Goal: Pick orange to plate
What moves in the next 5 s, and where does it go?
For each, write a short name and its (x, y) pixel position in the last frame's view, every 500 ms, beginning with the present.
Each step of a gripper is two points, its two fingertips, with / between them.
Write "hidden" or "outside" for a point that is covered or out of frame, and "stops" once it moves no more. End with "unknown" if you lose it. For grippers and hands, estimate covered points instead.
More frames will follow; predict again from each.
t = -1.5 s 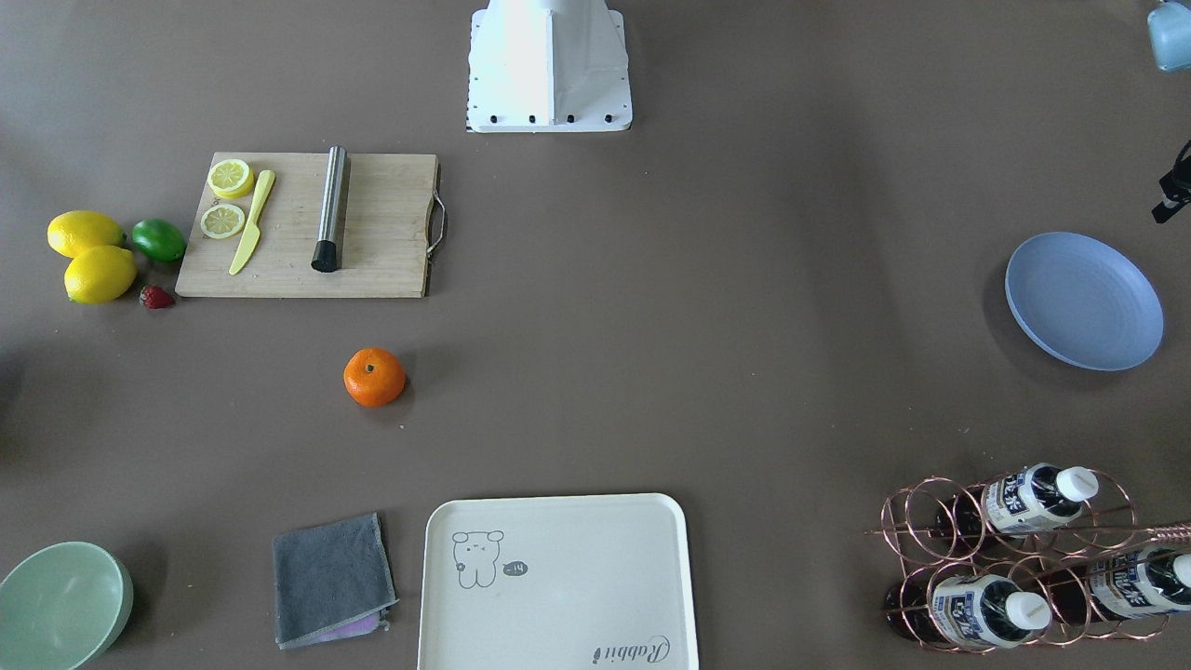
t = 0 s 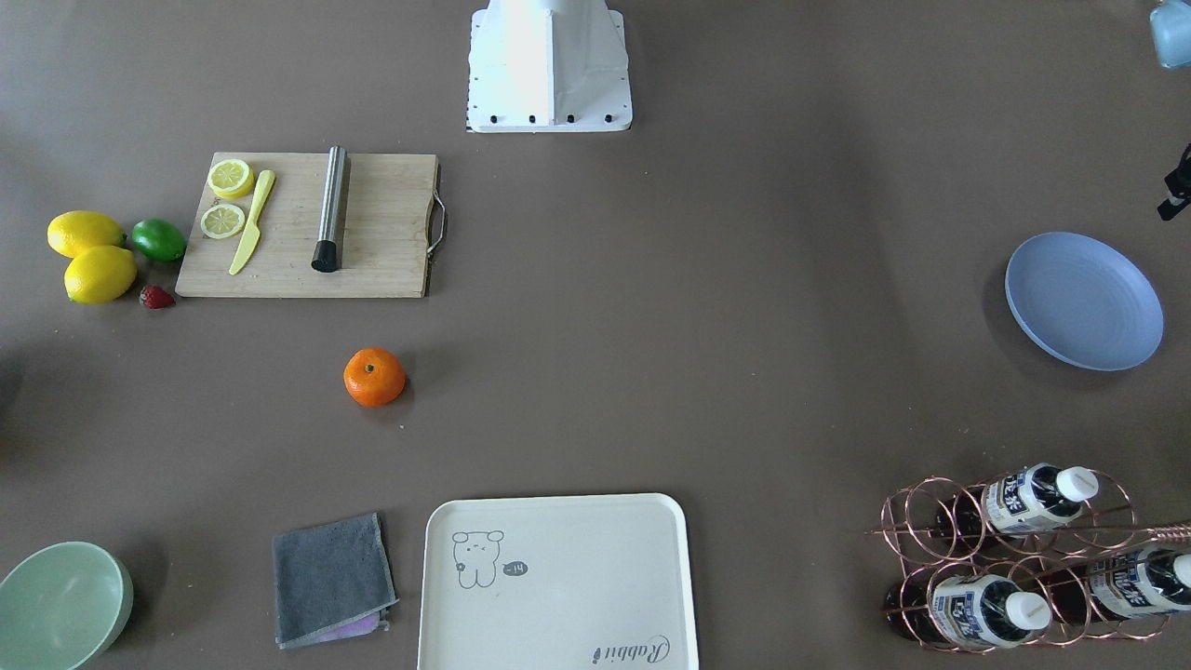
blue plate: (1085, 301) (1085, 301) (1085, 301) (1085, 301) (1083, 305) (1080, 311) (1078, 316) (1022, 326) (832, 310) (690, 290) (572, 270)
robot's left gripper: outside/(1165, 216) outside/(1172, 254) outside/(1179, 304) outside/(1152, 309) (1189, 316)/(1134, 310) (1170, 316)/(1140, 314) (1151, 317)/(1148, 317) (1106, 318)/(1103, 318) (920, 291)/(918, 291) (708, 271)/(706, 271) (634, 246)/(631, 246)
robot's right gripper: outside outside outside outside outside outside outside outside (138, 258)/(61, 290) (305, 295)/(234, 315) (379, 325)/(311, 342)

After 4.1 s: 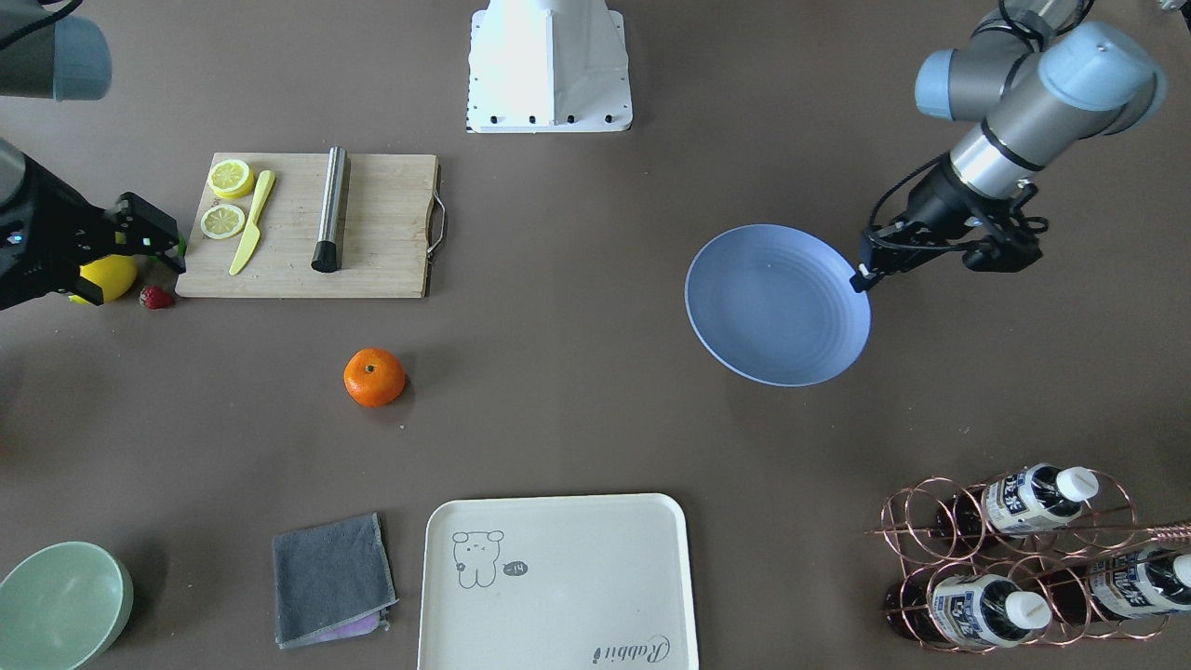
blue plate: (778, 305) (660, 285) (551, 266) (551, 268) (551, 276) stops
orange: (374, 378) (374, 378) (374, 378) (374, 378) (381, 376) (400, 364) (471, 306) (546, 246) (547, 252) stops
robot's left gripper: (855, 287)/(853, 287) (671, 261)/(669, 261) (632, 245)/(630, 245) (632, 247)/(629, 247) (631, 254)/(629, 254) (654, 248)/(615, 248) (739, 267)/(680, 263) (778, 282)/(719, 279) stops
robot's right gripper: (179, 265)/(102, 294) (336, 301)/(267, 320) (392, 336)/(324, 352) (408, 367)/(340, 380) (402, 378)/(350, 387) (449, 339)/(395, 348) (547, 255)/(496, 261) (578, 254)/(529, 258) (575, 264)/(527, 267) (574, 267)/(524, 269) (570, 266)/(505, 269)

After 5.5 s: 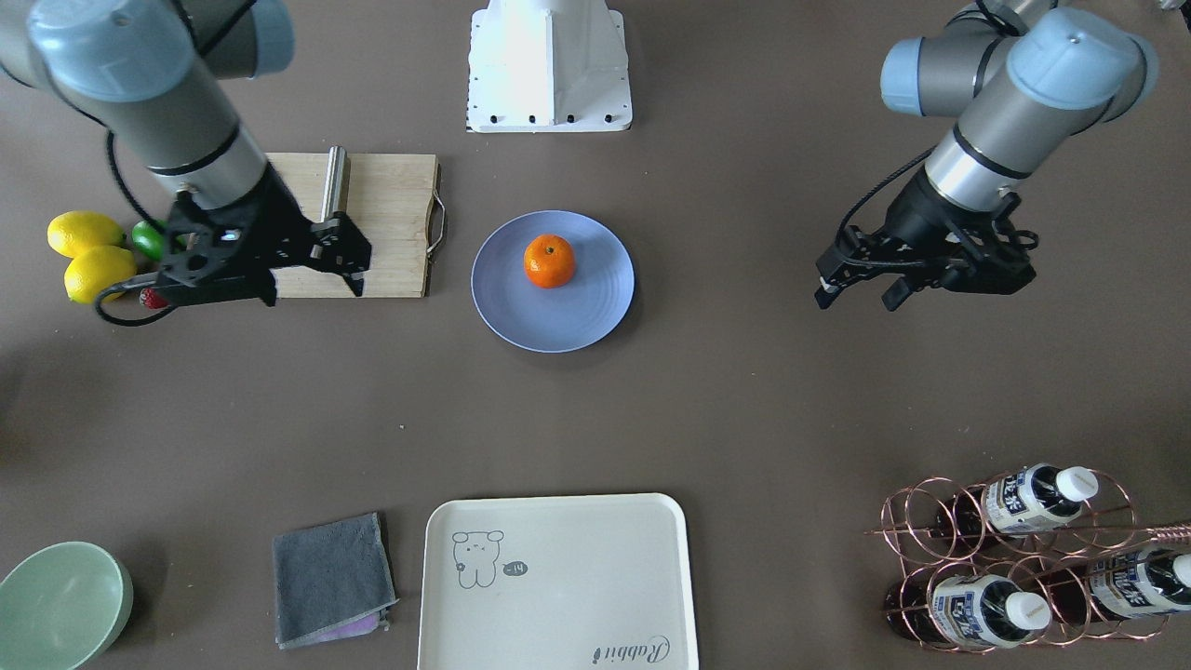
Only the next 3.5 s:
robot's left gripper: (879, 306)/(816, 304) (1139, 288)/(1070, 278) outside outside outside outside stops
robot's right gripper: (357, 292)/(278, 300) outside outside outside outside outside stops

